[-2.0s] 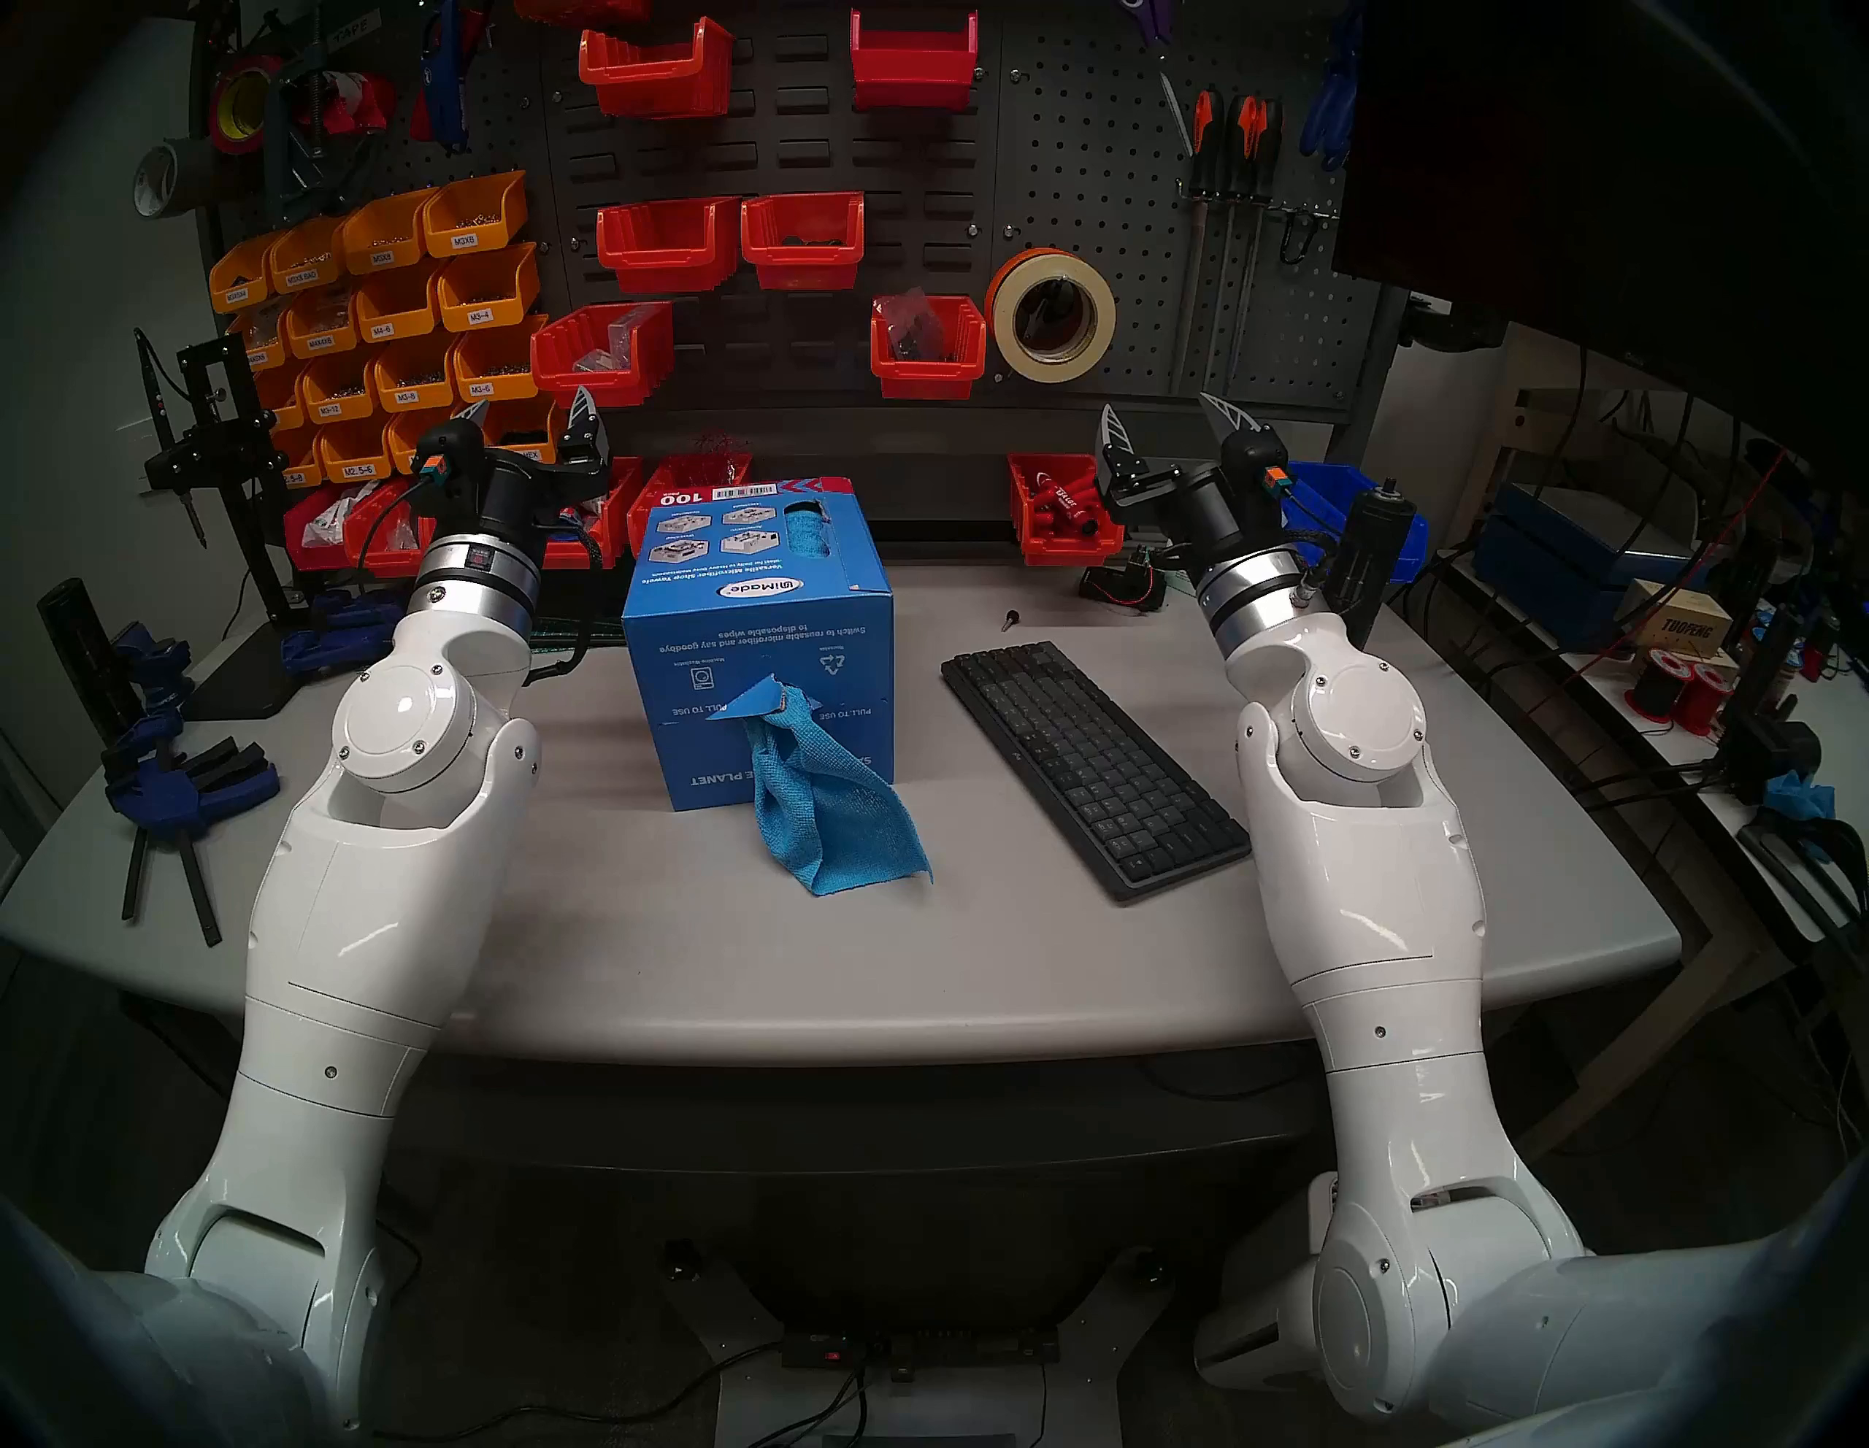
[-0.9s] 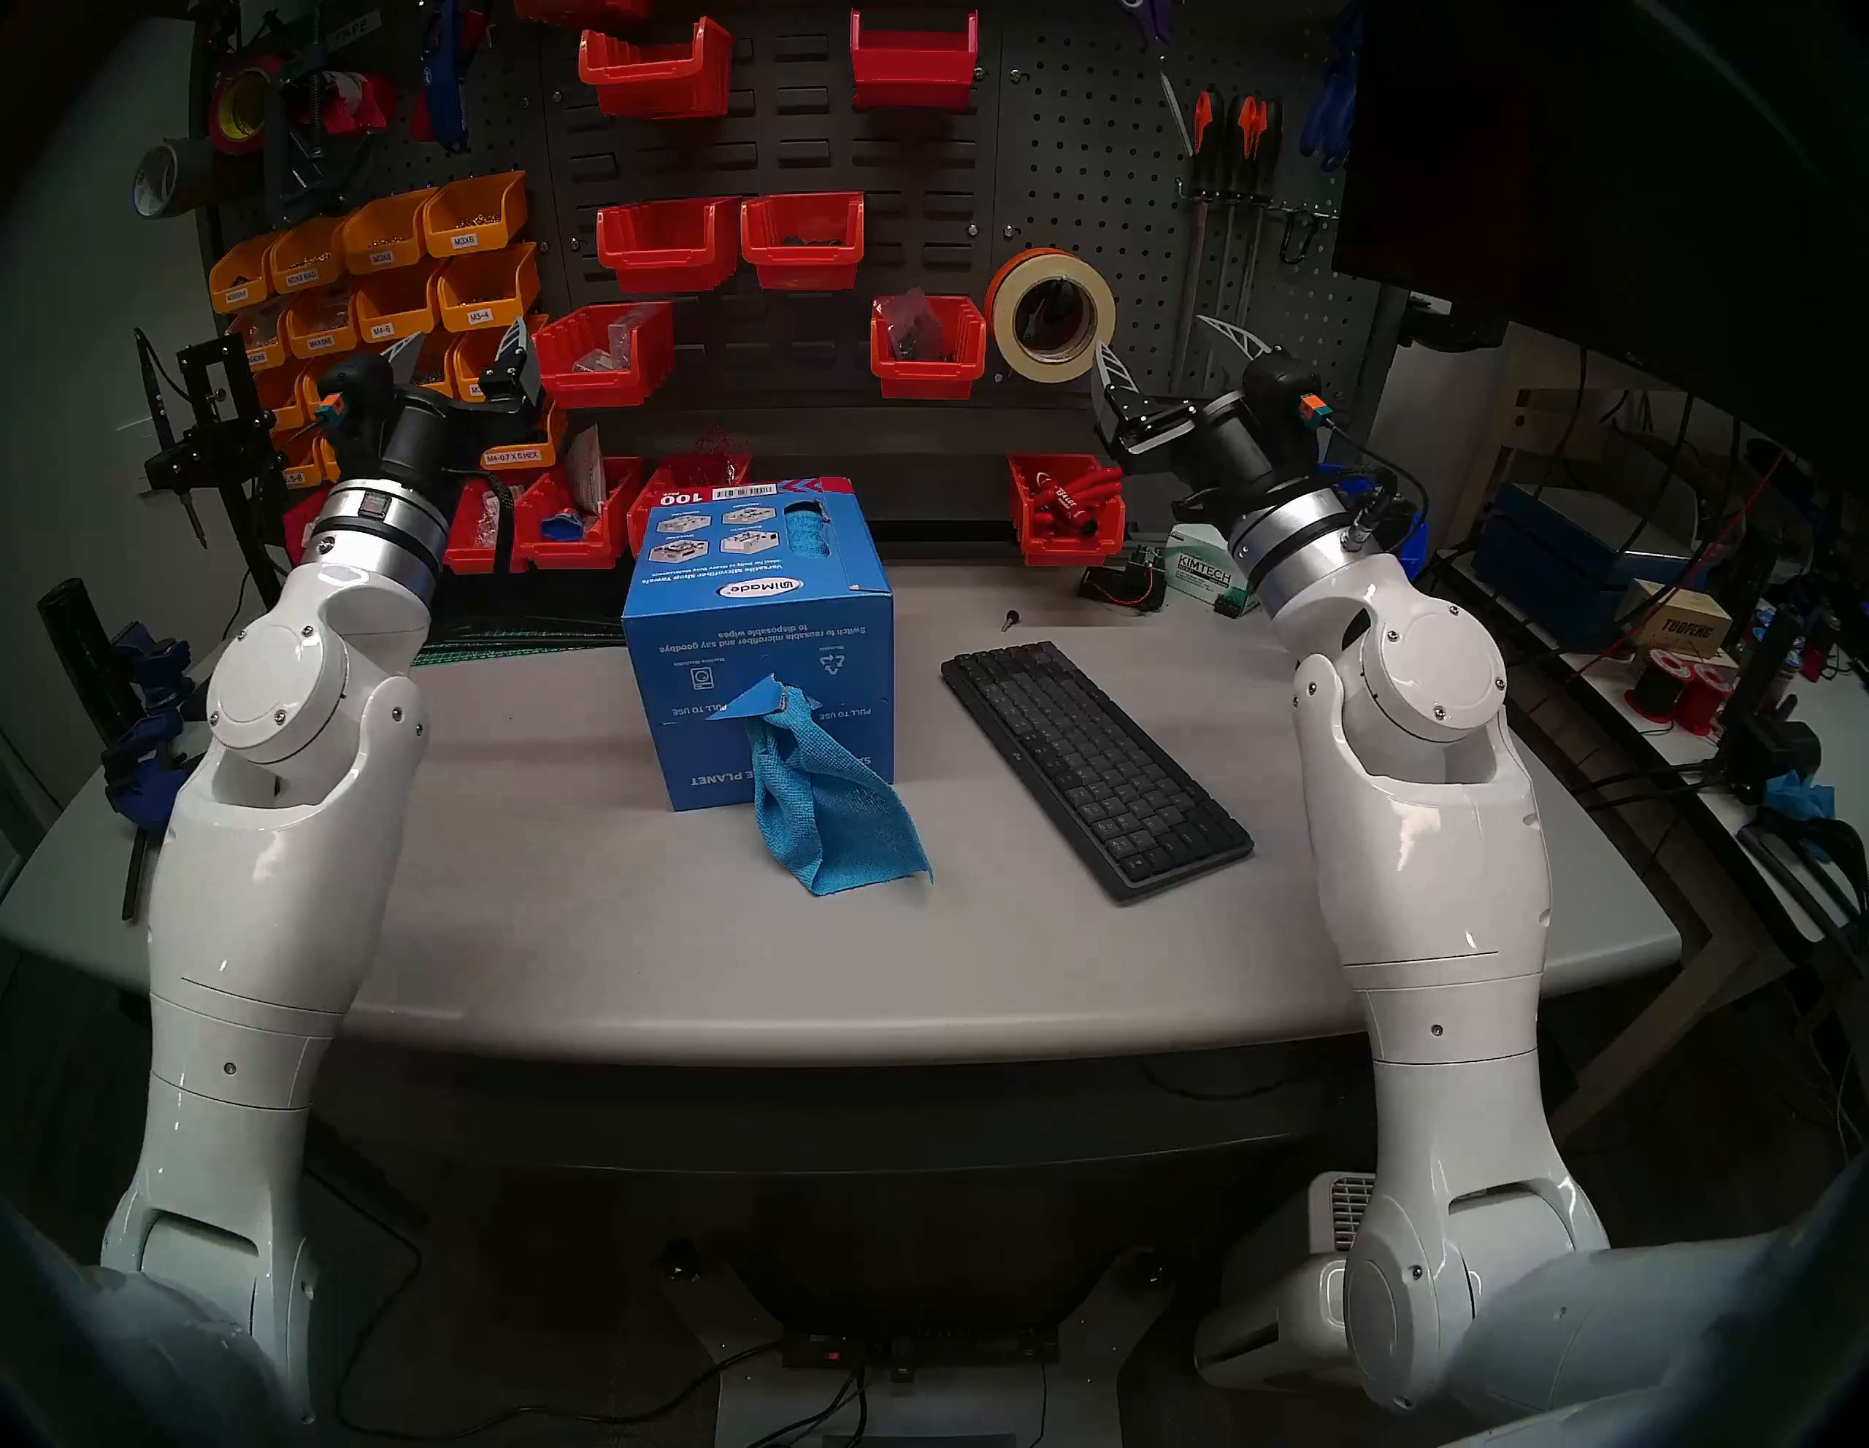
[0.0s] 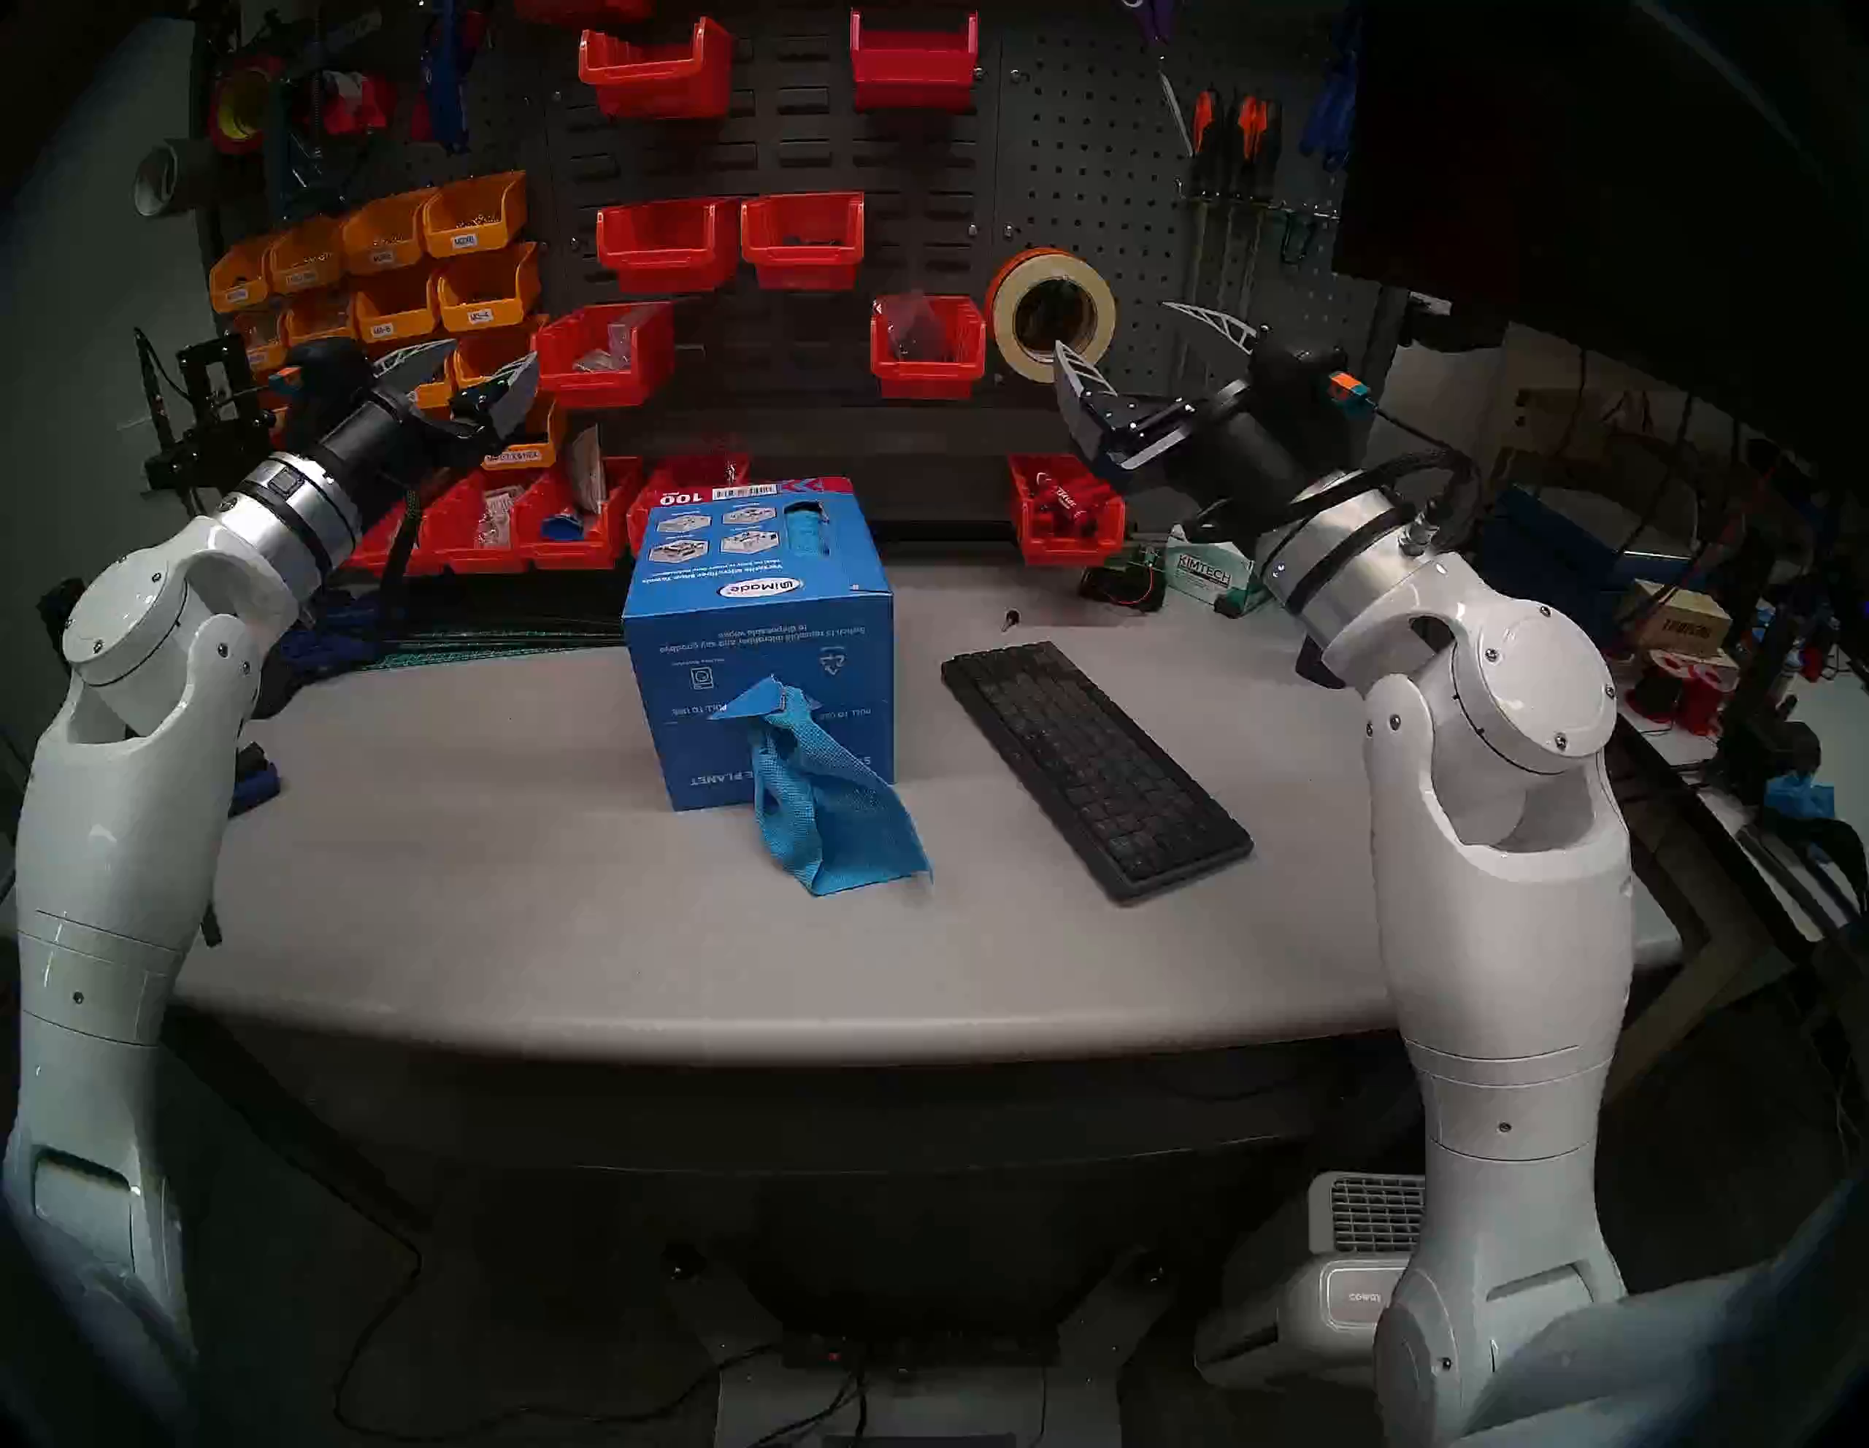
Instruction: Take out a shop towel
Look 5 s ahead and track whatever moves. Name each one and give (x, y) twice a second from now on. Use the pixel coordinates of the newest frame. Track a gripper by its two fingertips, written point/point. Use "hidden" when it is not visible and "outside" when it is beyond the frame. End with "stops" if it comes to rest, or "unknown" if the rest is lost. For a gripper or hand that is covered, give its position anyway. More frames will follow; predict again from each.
robot's left gripper: (412, 363)/(496, 379) (463, 382)/(525, 403) (539, 456)/(572, 480) (597, 486)/(618, 537) (647, 568)/(667, 632) (668, 565)/(700, 621) (677, 559)/(709, 615) (633, 547)/(663, 590) (651, 521)/(675, 567) (660, 527)/(679, 574) (639, 550)/(657, 593)
robot's right gripper: (1207, 348)/(1106, 387) (1106, 401)/(997, 454) (1087, 475)/(967, 528) (1084, 582)/(964, 633) (1083, 615)/(959, 667) (1079, 614)/(953, 665) (1023, 624)/(898, 679) (918, 620)/(790, 687) (904, 684)/(789, 732) (902, 707)/(794, 742) (893, 722)/(797, 752)

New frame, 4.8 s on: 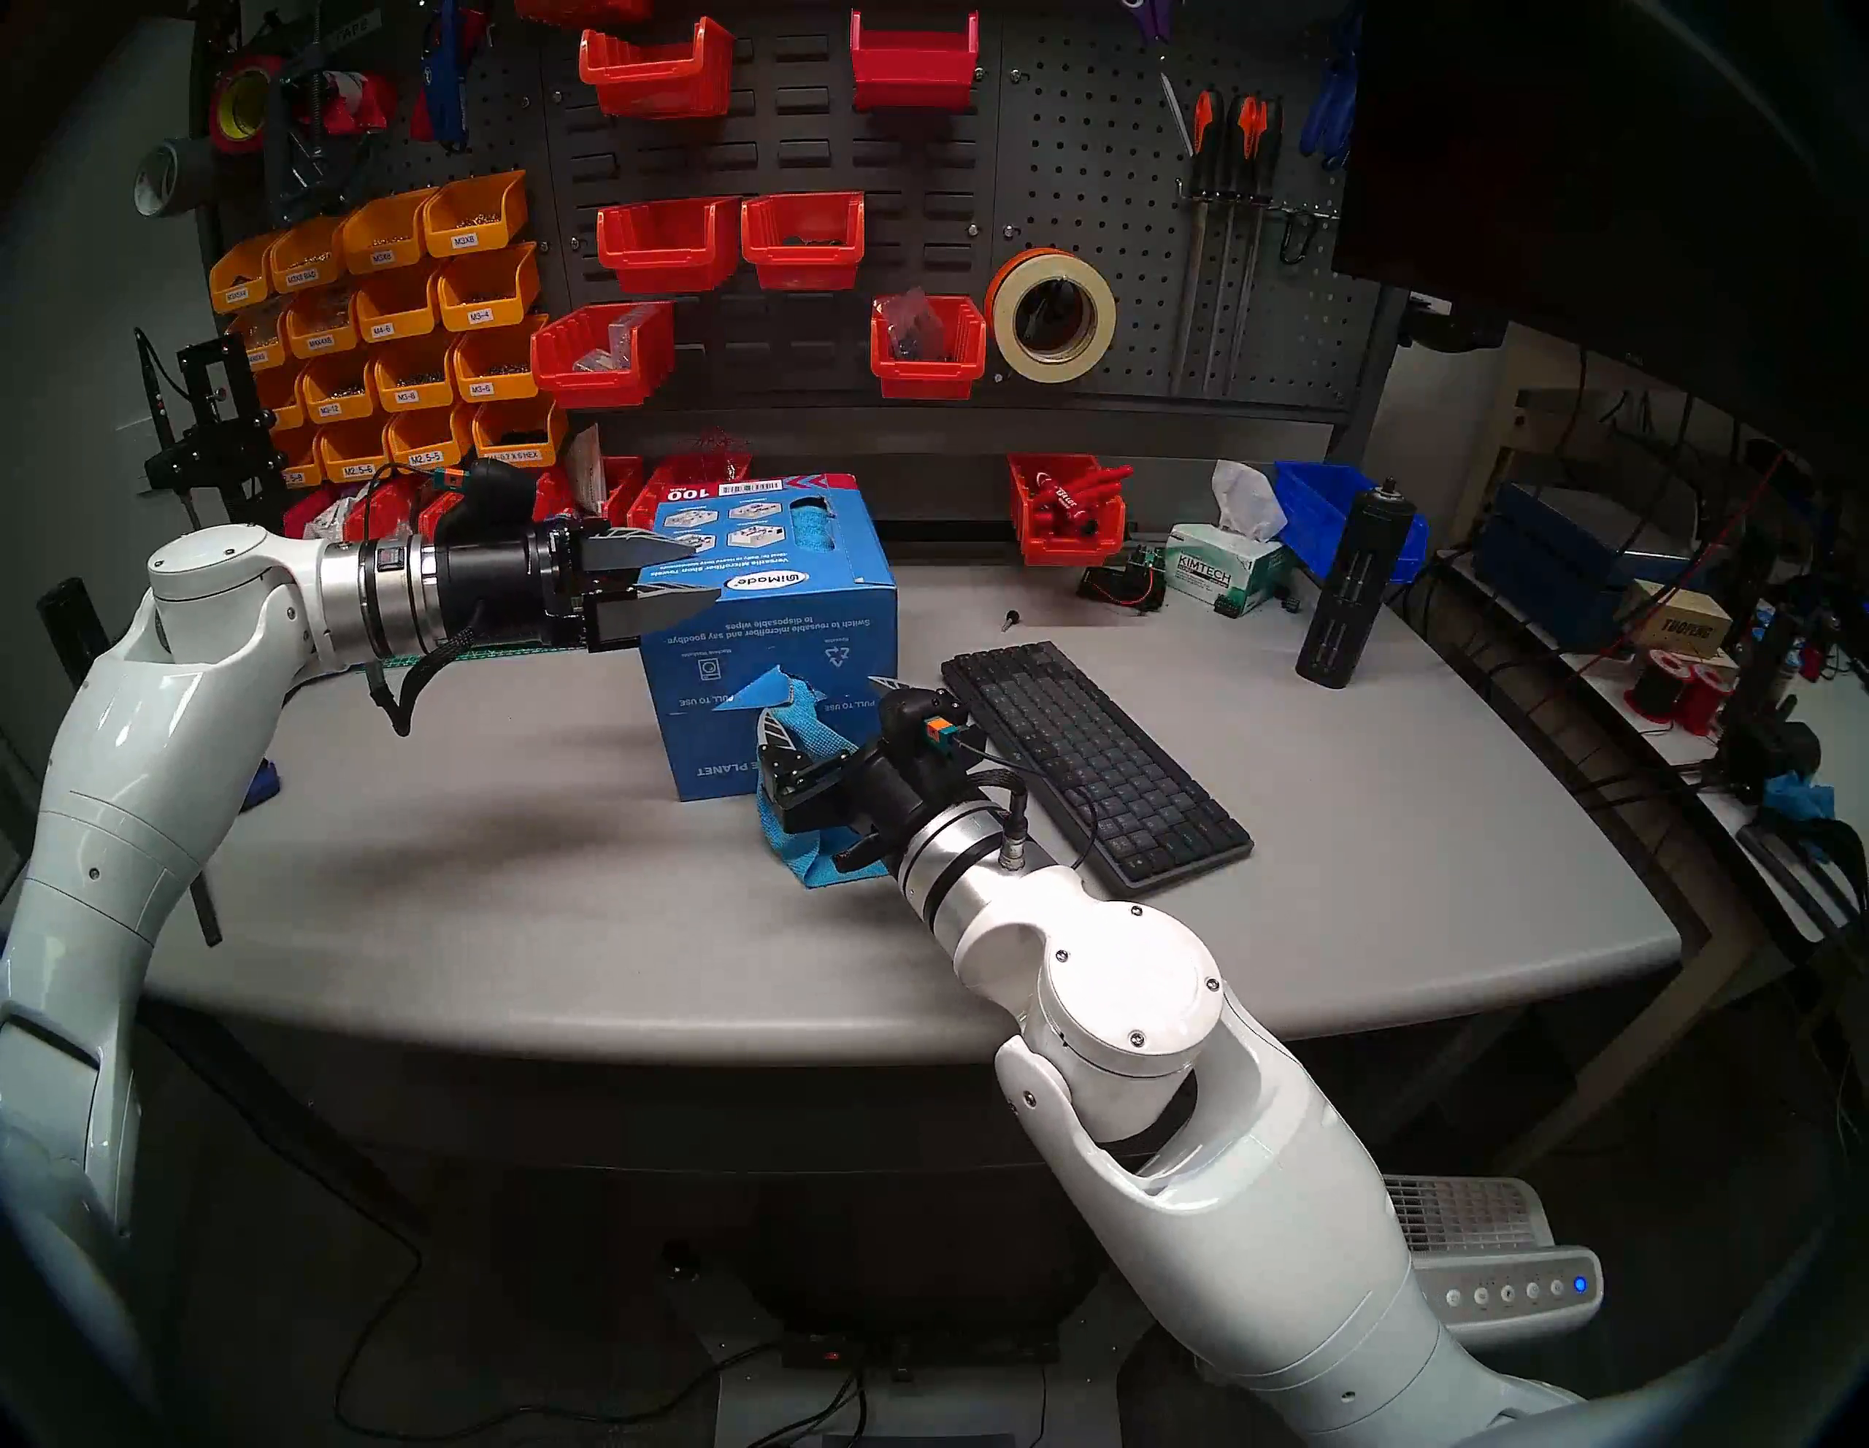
blue shop towel: (826, 788) (829, 779) (823, 779) (828, 769) (840, 750) (853, 729) (871, 693) (888, 657) (891, 607) (893, 588) (891, 577)
robot's left gripper: (641, 548)/(660, 591) (648, 547)/(664, 591) (664, 548)/(679, 594) (664, 549)/(678, 596) (670, 547)/(688, 600) (686, 544)/(705, 598) (694, 543)/(715, 595) (691, 544)/(711, 594) (683, 546)/(701, 597) stops
robot's right gripper: (894, 713)/(794, 746) (894, 720)/(798, 749) (841, 733)/(819, 741) (826, 718)/(823, 719) (844, 689)/(841, 690) (873, 711)/(870, 712) (935, 664)/(931, 665) (928, 600)/(924, 602) (936, 534)/(932, 535) (918, 495)/(915, 497) (905, 482)/(902, 484)

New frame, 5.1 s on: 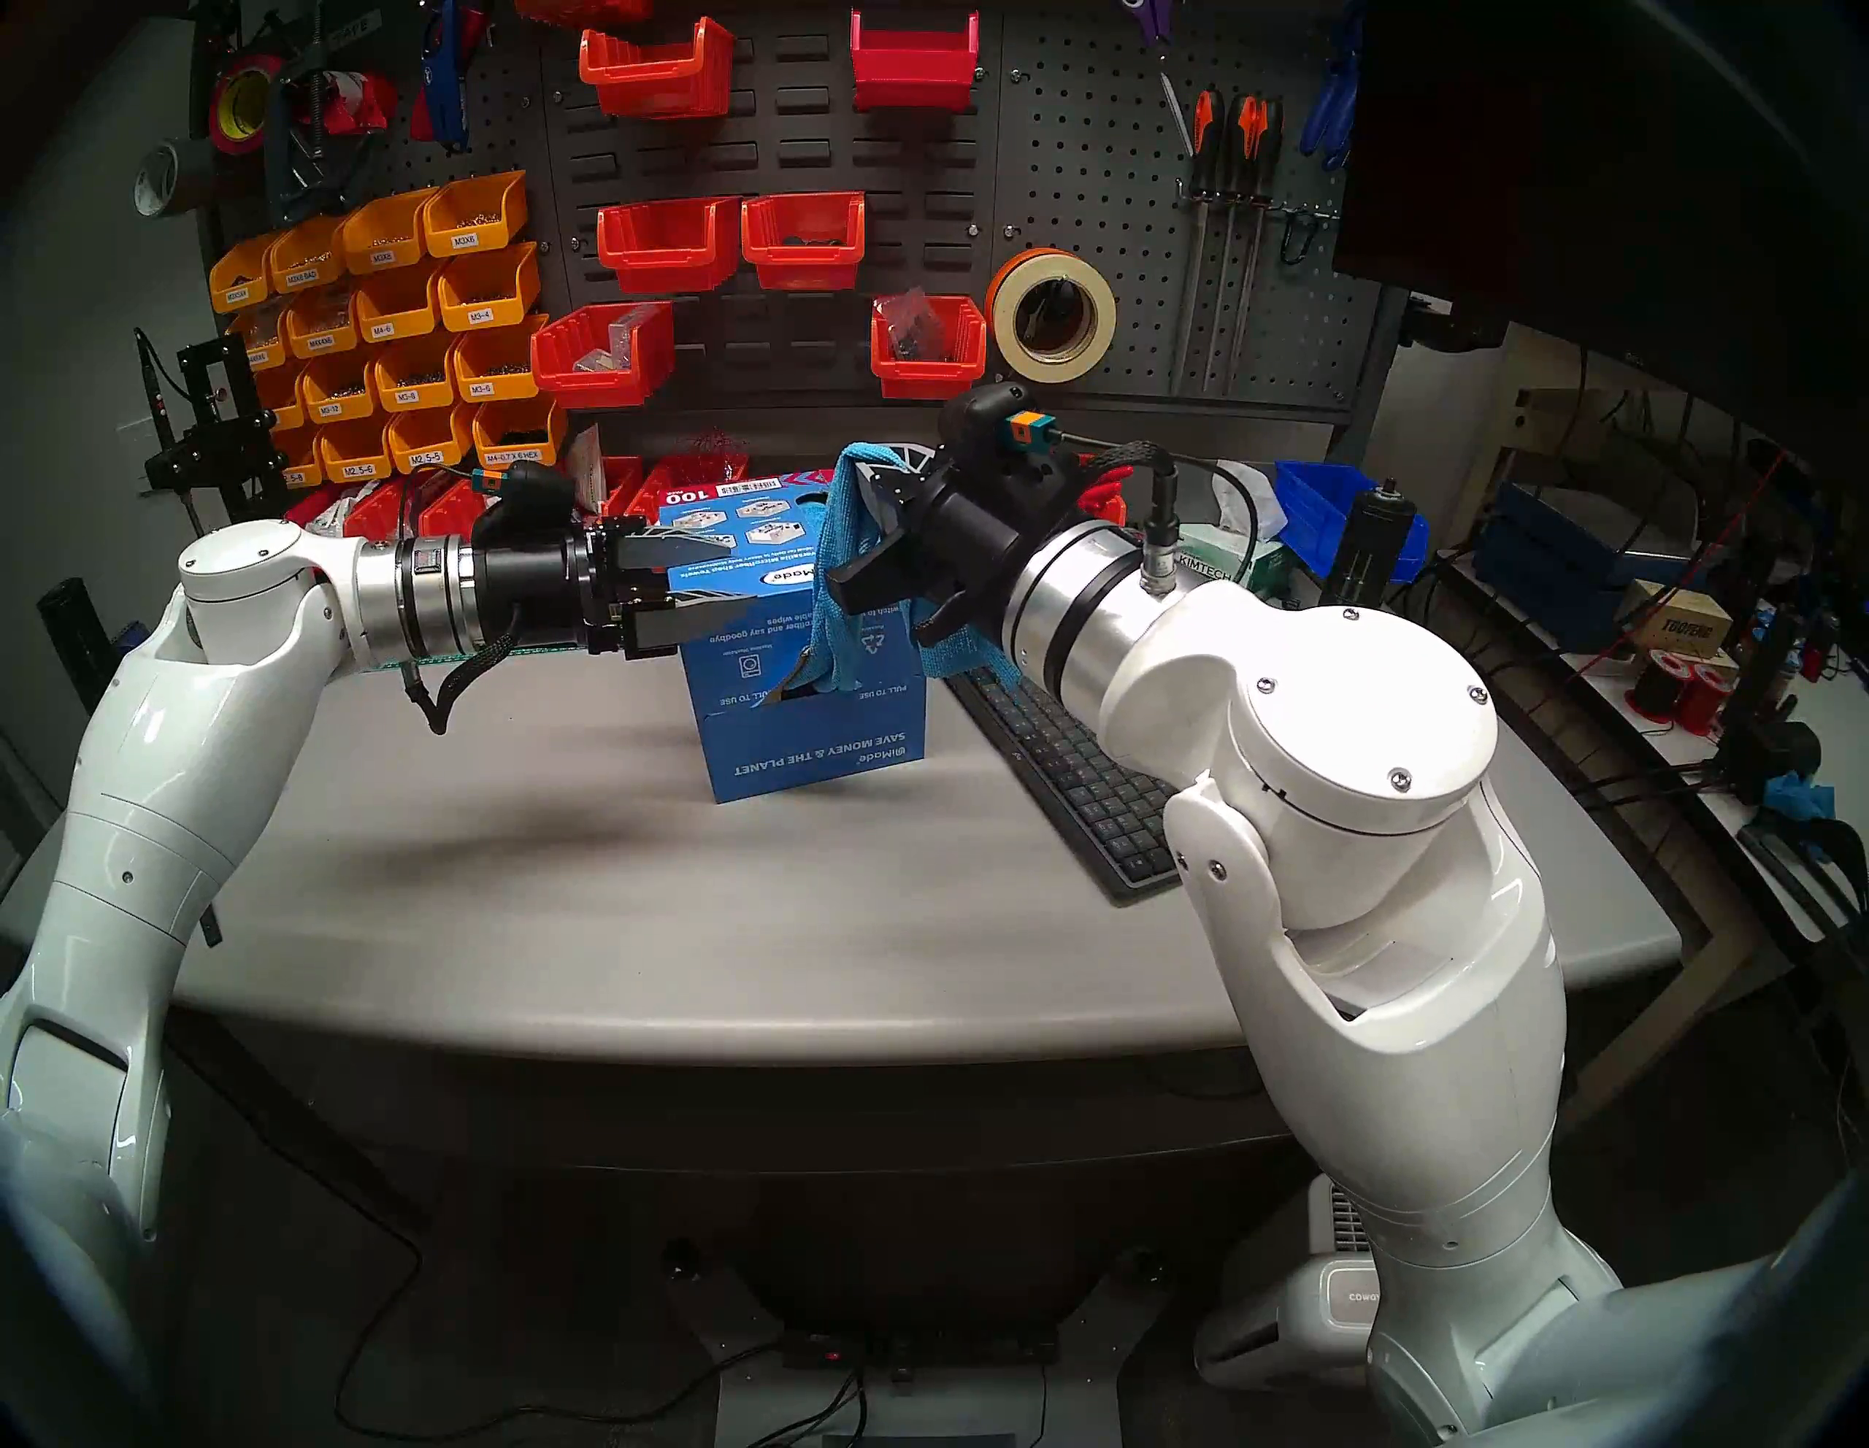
blue shop towel: (891, 575) (891, 572) (891, 572) (889, 560) (884, 549) (882, 546) (873, 534) (859, 514) (853, 506) (858, 510) (868, 527)
robot's left gripper: (676, 548)/(696, 598) (670, 535)/(695, 583) (648, 468)/(668, 527) (641, 551)/(647, 625) (647, 573)/(665, 650) (693, 589)/(715, 668) (737, 620)/(770, 696) (732, 573)/(775, 647) (734, 546)/(785, 616) (734, 547)/(790, 620) (736, 561)/(791, 631)
robot's right gripper: (905, 480)/(901, 482) (907, 475)/(904, 477) (911, 474)/(908, 475) (906, 461)/(902, 463) (891, 451)/(888, 452) (892, 442)/(888, 444) (881, 432)/(877, 433) (870, 410)/(866, 412) stops

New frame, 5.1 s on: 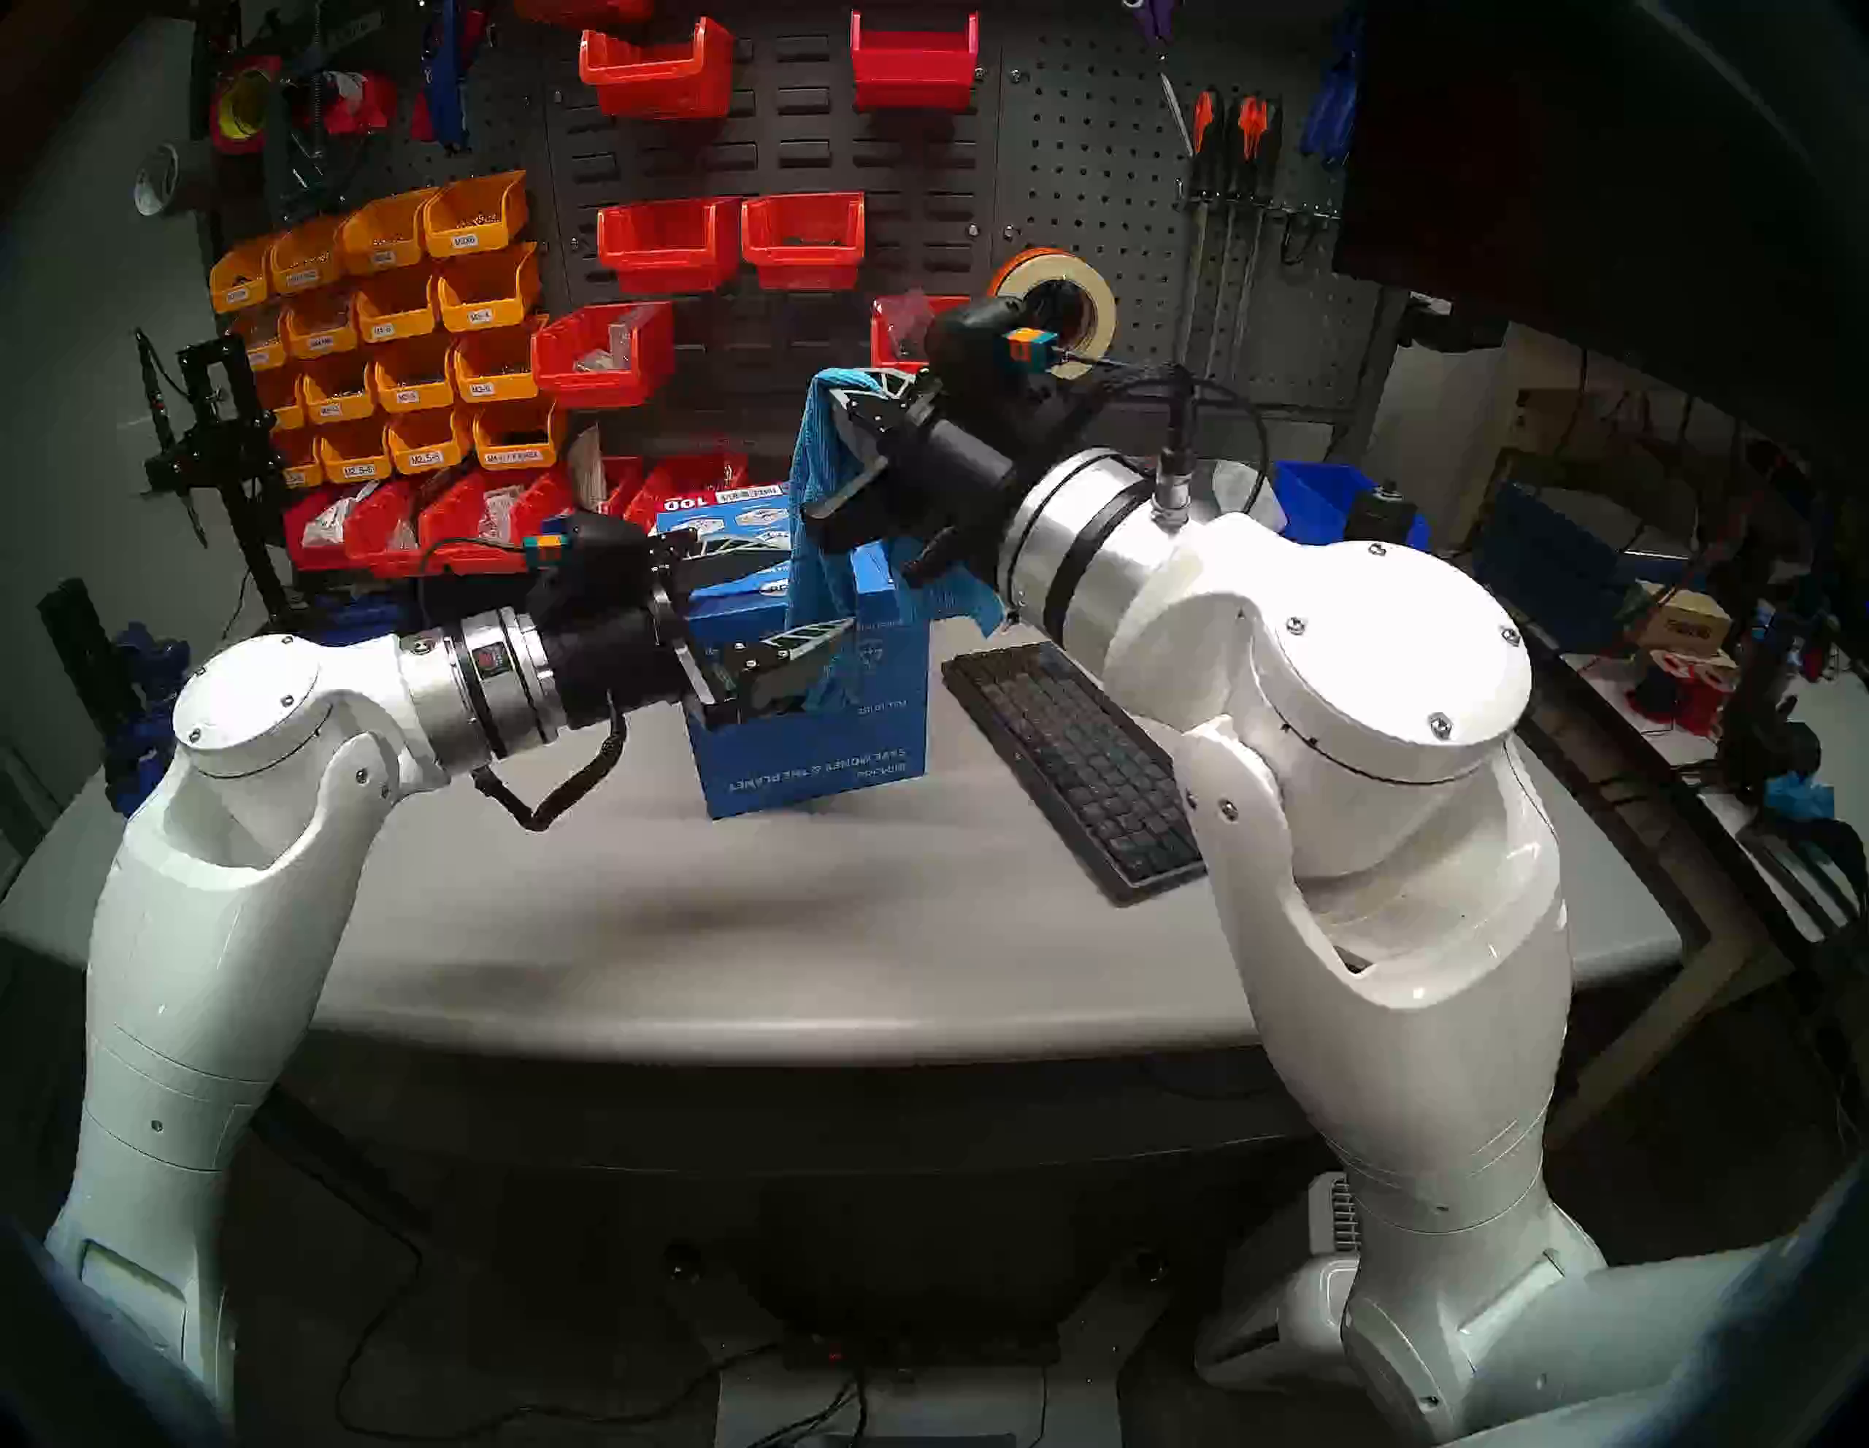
blue shop towel: (870, 531) (873, 537) (864, 536) (858, 526) (871, 503) (868, 463) (885, 384) (895, 351) (917, 281) (876, 198) (885, 171)
blue shop towel: hidden hidden hidden hidden (818, 656) (821, 636) (835, 613) stops
robot's left gripper: (738, 564)/(794, 635) (756, 584)/(804, 650) (773, 608)/(775, 611) (769, 607)/(771, 609) (770, 599)/(771, 602) (764, 585)/(766, 588) (768, 589)/(770, 592) (766, 579)/(768, 582) (772, 618)/(774, 621) stops
robot's right gripper: (883, 408)/(879, 409) (892, 413)/(888, 415) (891, 416)/(888, 417) (848, 395)/(844, 397) (883, 364)/(879, 366) (869, 317)/(865, 319) (896, 249)/(892, 251) (912, 214)/(909, 216) (973, 112)/(969, 114) (923, 49)/(919, 51) outside

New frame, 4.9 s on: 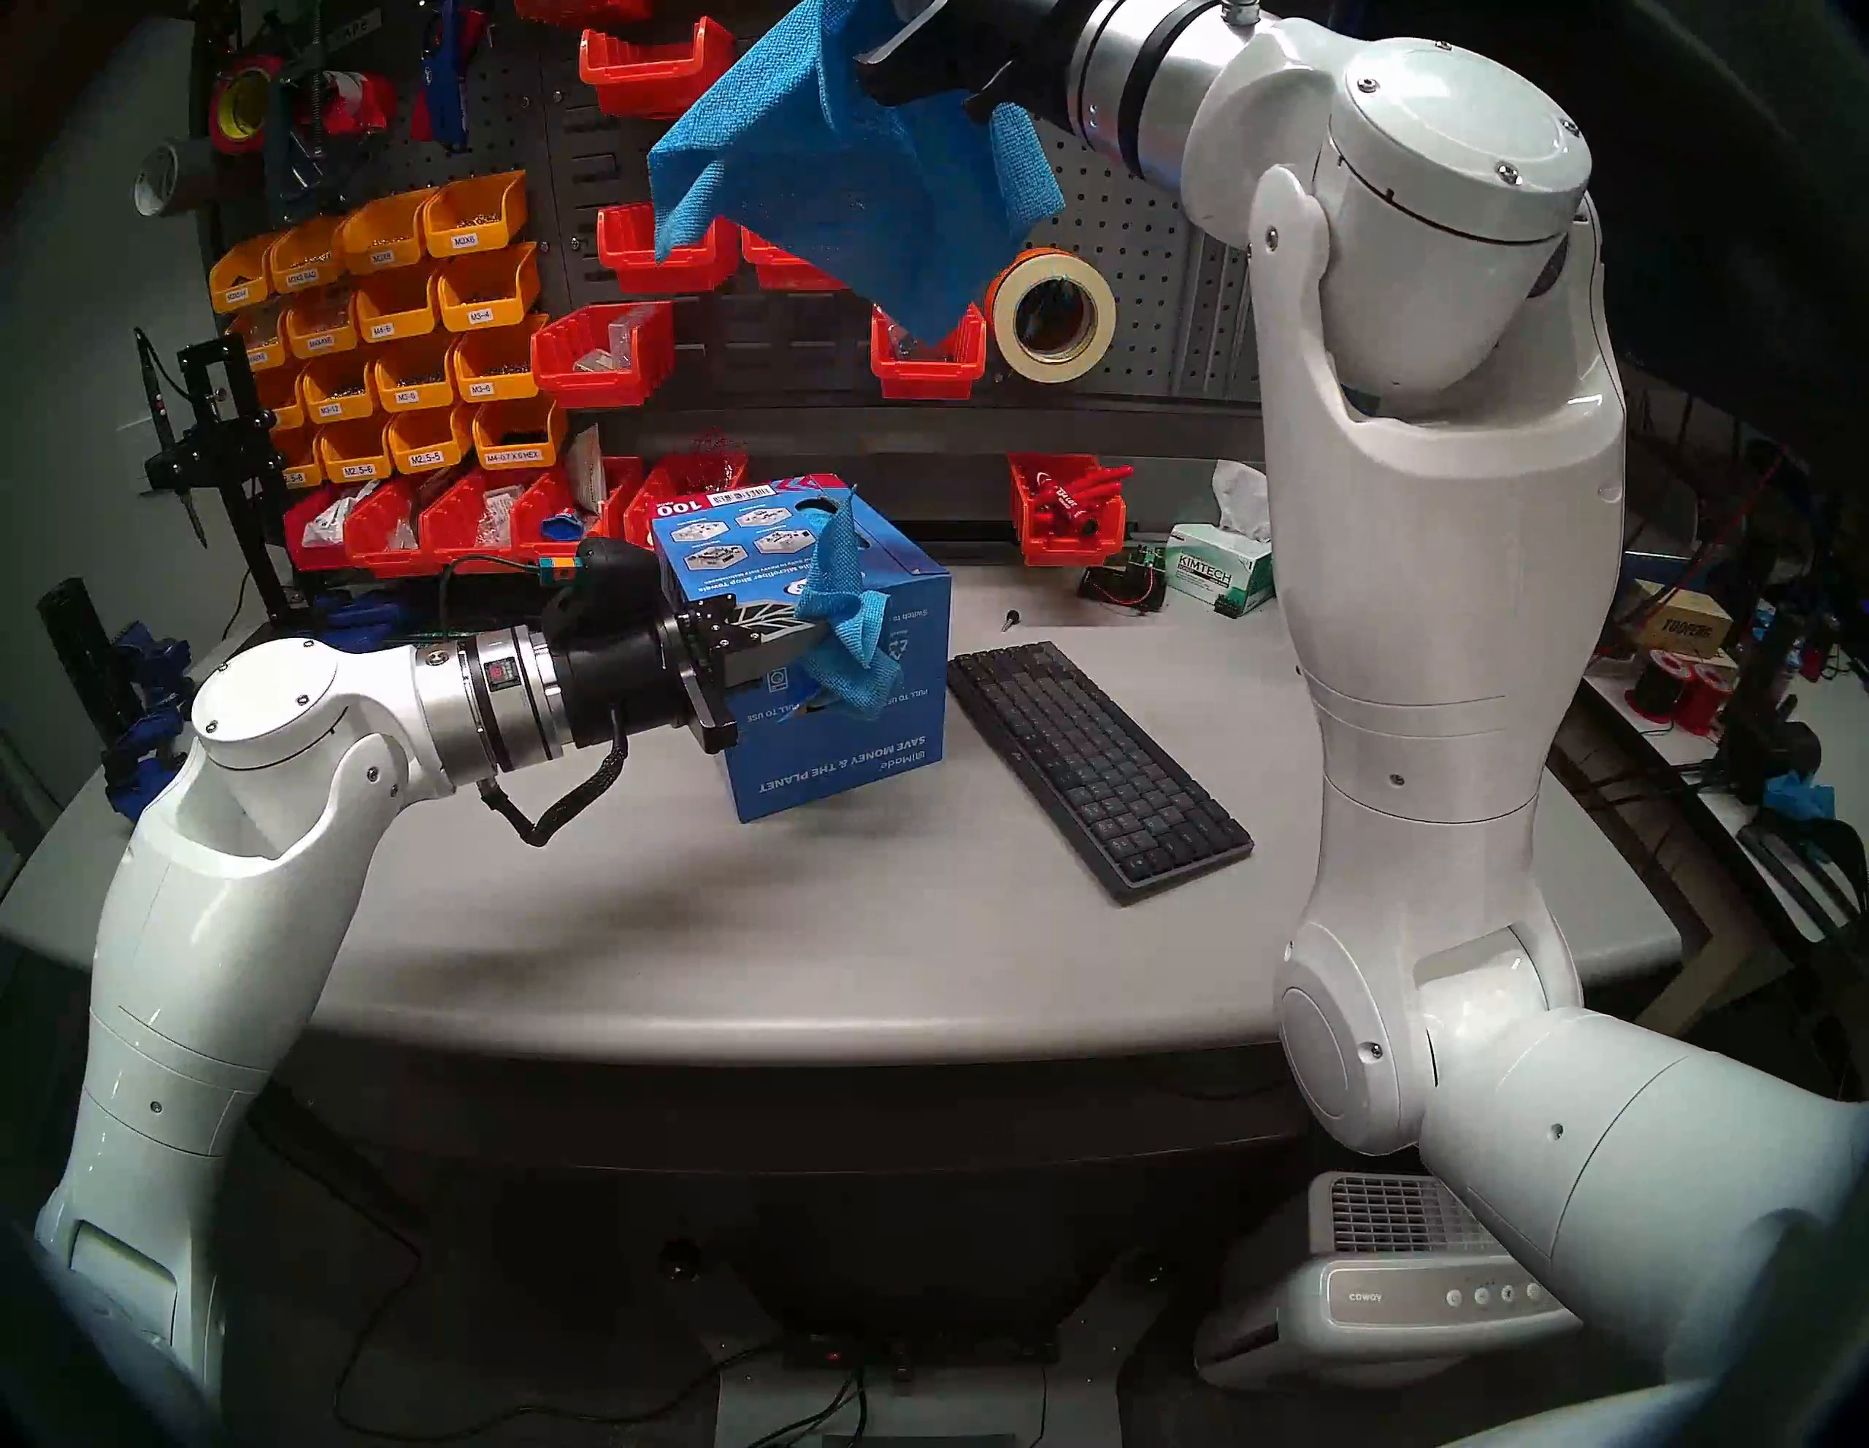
blue shop towel: (859, 161) (993, 210) (1129, 351) (1187, 520) (1200, 623) (1184, 615) (1168, 607) (1141, 605) (1152, 663) (1189, 670) (1214, 640)
robot's right gripper: outside (1073, 11)/(1069, 12) (1207, 193)/(1203, 194) (1272, 395)/(1268, 396) (1250, 527)/(1246, 528) (1250, 519)/(1247, 520) (1232, 515)/(1229, 516) (1255, 501)/(1229, 507) (1308, 577)/(1216, 593) (1331, 571)/(1247, 583) (1337, 516)/(1259, 534)

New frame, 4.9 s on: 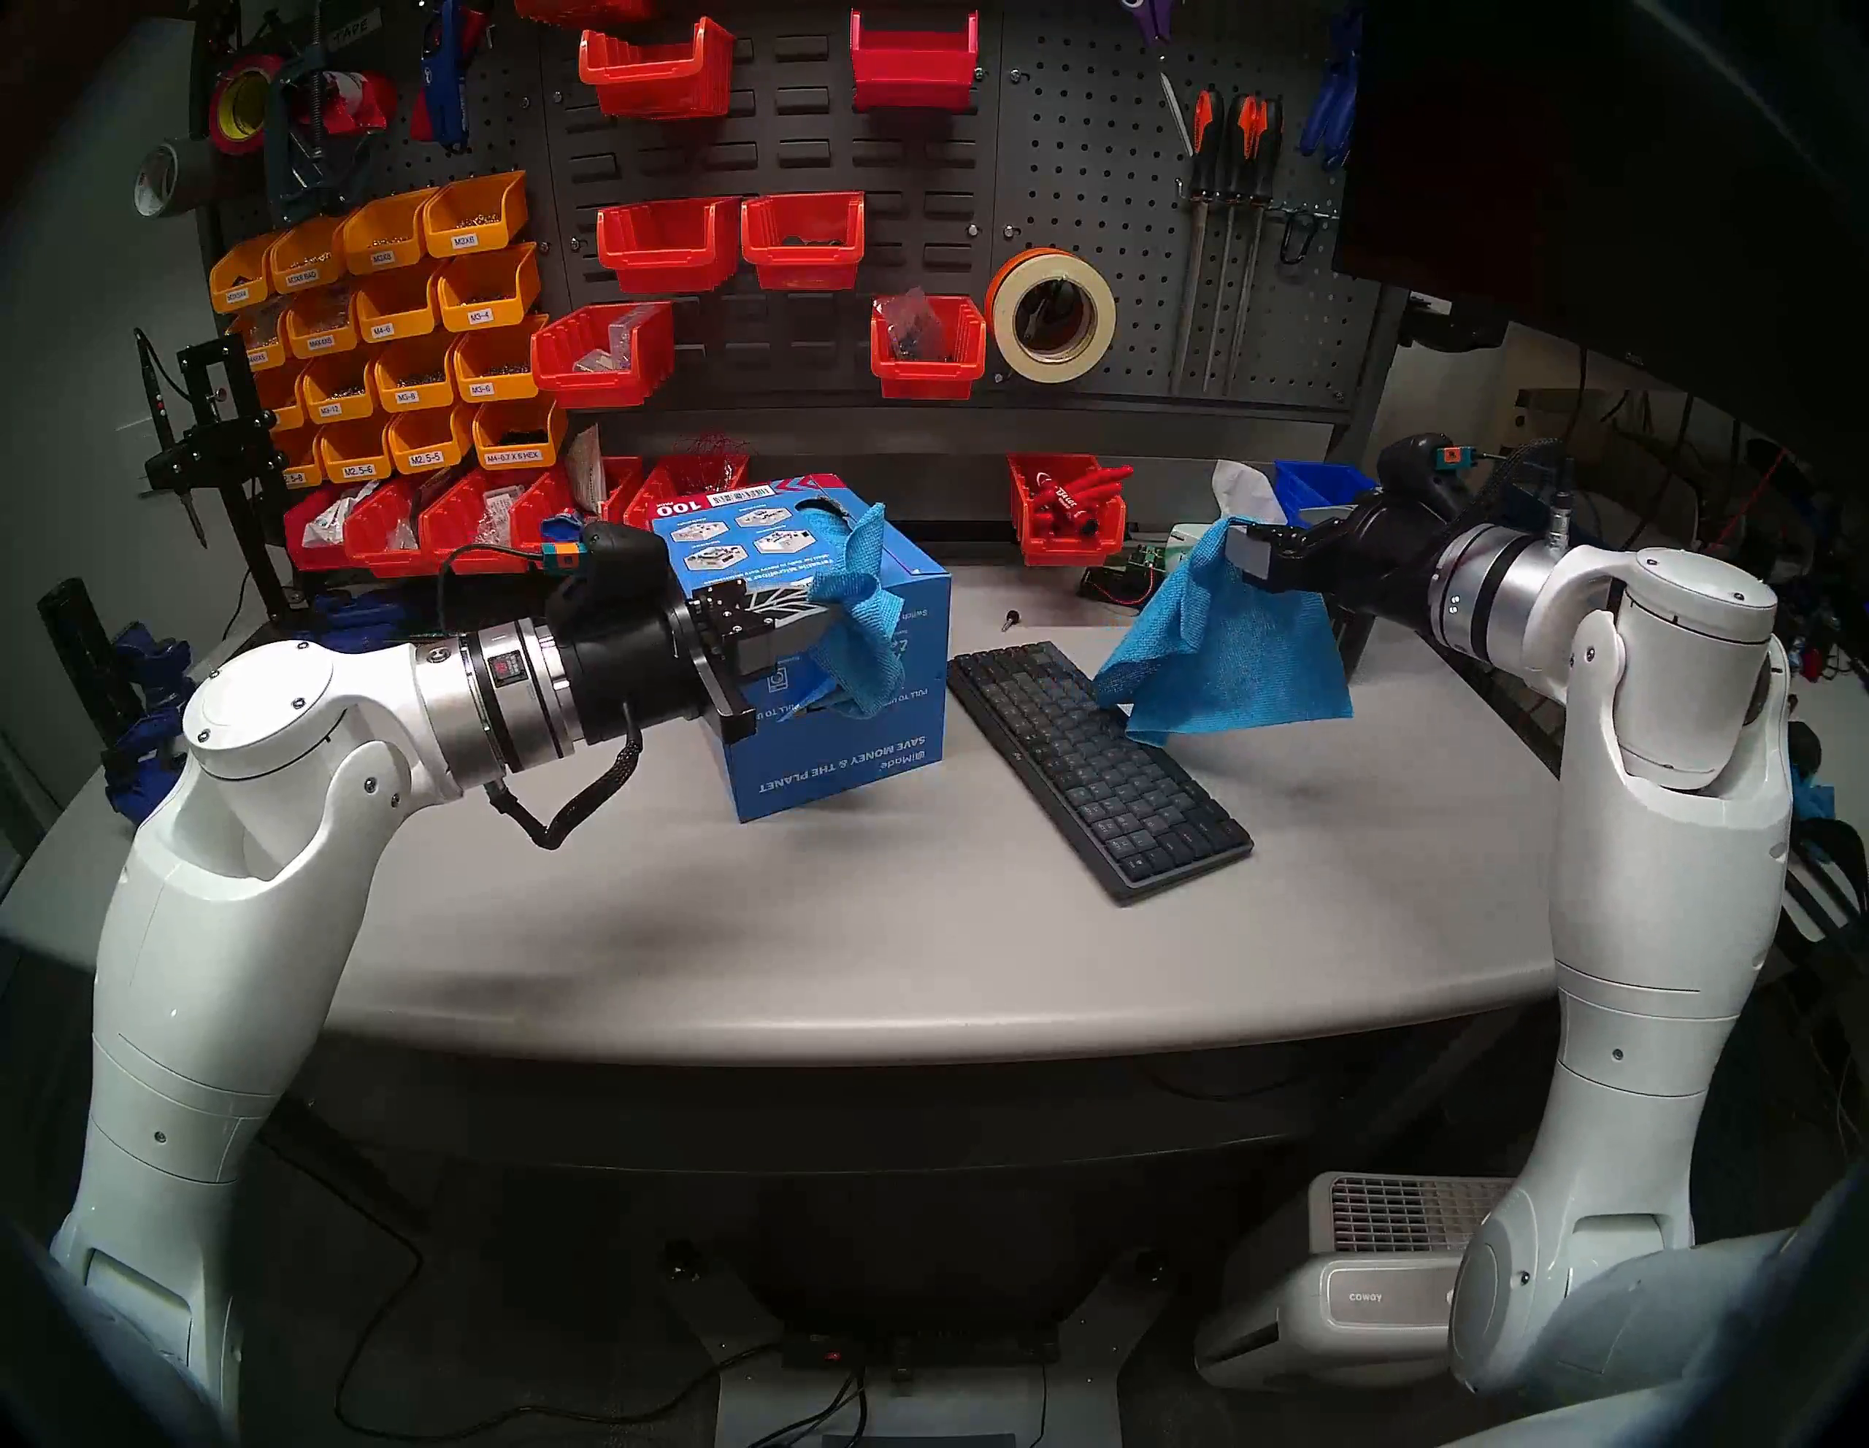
blue shop towel: (1221, 645) (1186, 619) (1200, 596) (1195, 580) (1189, 564) (1182, 552) (1173, 550) (1169, 552) (1174, 560) (1181, 580) (1187, 601)
blue shop towel: (859, 619) (853, 628) (850, 625) (842, 611) (834, 598) (821, 617) (802, 658) (805, 688) (828, 738) (833, 758) (838, 779)
blue shop towel box: (806, 642) (806, 642) (806, 642) (791, 634) (777, 626) stops
robot's left gripper: (785, 613)/(787, 616) (785, 630)/(787, 632) (780, 634)/(782, 636) (747, 592)/(802, 657) (734, 561)/(788, 628) (716, 547)/(768, 617) (709, 599)/(755, 674) (604, 514)/(653, 591) (631, 488)/(670, 578) (699, 476)/(728, 581) (749, 440)/(775, 555)
robot's right gripper: (1346, 529)/(1267, 545) (1308, 474)/(1234, 503) (1309, 443)/(1239, 475) (1300, 422)/(1233, 455) (1298, 398)/(1235, 430) (1273, 391)/(1213, 424) (1258, 388)/(1201, 420) (1251, 386)/(1196, 419) (1246, 384)/(1195, 418) (1235, 358)/(1186, 394) (1240, 389)/(1197, 426)

